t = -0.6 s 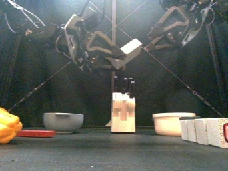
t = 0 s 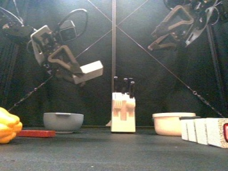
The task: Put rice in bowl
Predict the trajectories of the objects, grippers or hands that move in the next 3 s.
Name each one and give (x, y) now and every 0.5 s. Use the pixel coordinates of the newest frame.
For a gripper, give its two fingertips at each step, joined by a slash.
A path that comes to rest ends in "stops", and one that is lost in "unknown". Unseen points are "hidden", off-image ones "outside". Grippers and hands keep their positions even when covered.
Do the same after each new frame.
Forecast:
white rice box: (88, 72) (73, 93) (68, 105) (66, 109) (66, 110) hidden hidden
left gripper: (83, 75)/(84, 84) (70, 96)/(67, 102) (64, 108)/(61, 112) (62, 113)/(59, 116) (62, 114)/(58, 116) (64, 116)/(56, 117) (64, 116)/(56, 117)

